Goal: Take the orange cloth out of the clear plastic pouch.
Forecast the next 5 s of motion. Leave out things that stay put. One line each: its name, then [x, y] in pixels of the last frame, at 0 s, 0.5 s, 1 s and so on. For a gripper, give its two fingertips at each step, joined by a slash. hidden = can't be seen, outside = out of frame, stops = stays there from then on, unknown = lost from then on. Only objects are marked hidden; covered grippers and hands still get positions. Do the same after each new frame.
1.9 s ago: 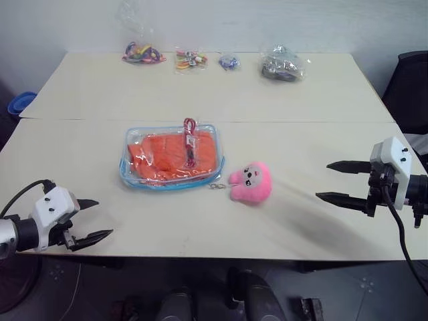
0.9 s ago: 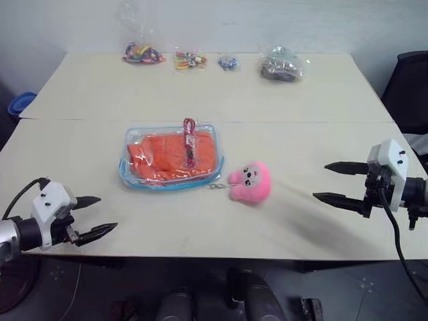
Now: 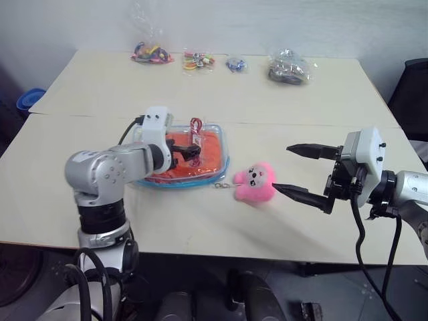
red cable in clear packet: [196, 143] [203, 145] [154, 127] [58, 163] [33, 179] [31, 182] stops
clear pouch with blue trim: [179, 156] [179, 156] [173, 157] [178, 156] [175, 156] [173, 157] [173, 157] [174, 157] [183, 162] [188, 161] [179, 171]
orange cloth: [180, 156] [180, 156] [175, 156] [179, 155] [176, 156] [175, 156] [174, 156] [174, 156] [183, 161] [189, 160] [180, 170]
left gripper: [196, 145]/[201, 150] [200, 150]/[204, 153] [154, 133]/[159, 143] [55, 168]/[64, 177] [32, 166]/[16, 190] [64, 150]/[46, 183] [117, 162]/[115, 193] [138, 173]/[140, 181] [151, 183]/[152, 186] [159, 181]/[160, 183] [146, 194]/[145, 198]
right gripper: [286, 148]/[272, 185] [287, 152]/[273, 187] [277, 157]/[265, 194] [246, 160]/[242, 200] [240, 160]/[237, 200] [245, 163]/[240, 201] [250, 166]/[244, 203] [254, 169]/[248, 207] [261, 176]/[258, 213] [266, 179]/[261, 215] [267, 181]/[261, 217]

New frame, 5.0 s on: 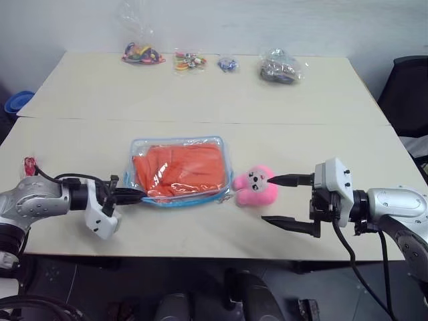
pink plush keychain: [255, 187] [253, 187] [250, 187] [244, 190] [220, 201] [196, 212] [189, 216] [196, 216] [203, 215] stops
left gripper: [146, 194]/[145, 198] [138, 184]/[136, 203] [154, 176]/[155, 206] [175, 173]/[179, 207] [171, 178]/[176, 211] [167, 184]/[173, 214] [165, 192]/[171, 220] [173, 192]/[180, 216] [180, 191]/[189, 213] [195, 199]/[203, 214] [200, 205]/[203, 210]
right gripper: [267, 181]/[261, 217] [267, 182]/[260, 216] [269, 179]/[254, 204] [263, 180]/[247, 194] [235, 192]/[227, 203] [208, 204]/[207, 212] [199, 201]/[203, 217] [206, 187]/[212, 210] [213, 173]/[222, 204] [212, 169]/[221, 201] [212, 165]/[219, 196]

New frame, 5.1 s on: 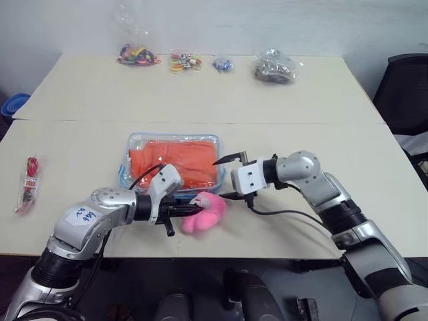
clear pouch with blue trim: [172, 167] [180, 168] [191, 170] [200, 173] [204, 175] [207, 178] [209, 178] [212, 177] [213, 177] [219, 175] [226, 172]
orange cloth: [174, 166] [182, 167] [192, 169] [201, 172] [204, 174] [207, 177] [209, 176] [211, 176] [213, 176] [218, 173] [224, 170]
pink plush keychain: [204, 213] [183, 213] [158, 213] [134, 203] [133, 198] [132, 194] [136, 193] [138, 191] [140, 190] [145, 191] [150, 191]
left gripper: [201, 207]/[203, 209] [180, 207]/[181, 209] [154, 206]/[154, 209] [123, 186]/[127, 193] [109, 164]/[121, 178] [96, 142]/[115, 162] [133, 150]/[144, 180] [162, 167]/[165, 199] [180, 179]/[178, 205] [188, 181]/[188, 198] [197, 183]/[197, 191]
right gripper: [212, 165]/[219, 195] [219, 173]/[224, 193] [231, 187]/[233, 193] [246, 182]/[247, 193] [252, 175]/[252, 199] [257, 167]/[257, 205] [258, 171]/[255, 210] [258, 174]/[254, 212] [257, 176]/[253, 215] [255, 178]/[250, 210] [252, 179]/[245, 205]

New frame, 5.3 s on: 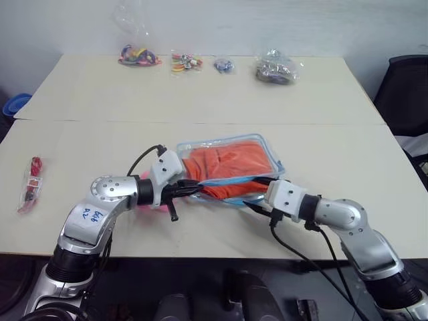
clear pouch with blue trim: [229, 170] [230, 169] [231, 169] [231, 168] [230, 168] [231, 168] [237, 167] [245, 166] [241, 165] [234, 165] [234, 166]
orange cloth: [228, 169] [229, 169] [230, 169] [231, 169] [230, 169] [229, 169] [236, 173] [250, 176] [285, 141] [311, 164] [346, 138]
pink plush keychain: [153, 192] [154, 192] [156, 192] [158, 192] [157, 192] [158, 192] [164, 193] stops
left gripper: [203, 185]/[203, 187] [204, 185]/[205, 188] [205, 185]/[206, 188] [207, 187]/[206, 189] [207, 186]/[206, 189] [208, 185]/[208, 188] [212, 180]/[212, 183] [213, 177]/[214, 181] [207, 179]/[212, 188] [206, 174]/[211, 191] [210, 168]/[217, 189]
right gripper: [250, 179]/[243, 202] [250, 183]/[245, 196] [252, 183]/[248, 192] [261, 177]/[250, 194] [260, 174]/[247, 191] [248, 173]/[241, 183] [243, 184]/[244, 186] [261, 185]/[263, 188] [305, 133]/[305, 137] [336, 151]/[335, 156] [364, 127]/[364, 131]

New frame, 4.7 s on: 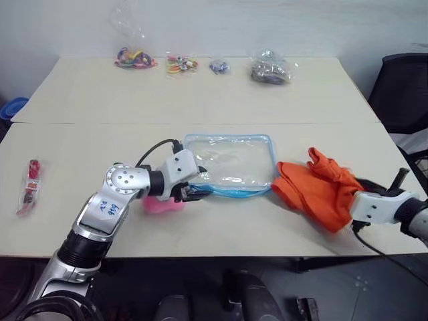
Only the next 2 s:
orange cloth: [320, 189] [363, 104] [341, 174] [330, 183] [338, 184]
left gripper: [207, 171]/[212, 191] [213, 167]/[220, 187] [211, 154]/[219, 175] [204, 146]/[211, 168] [196, 154]/[200, 177]
right gripper: [344, 177]/[344, 181] [378, 94]/[378, 97] [361, 178]/[361, 181] [347, 182]/[348, 185] [358, 189]/[359, 191]

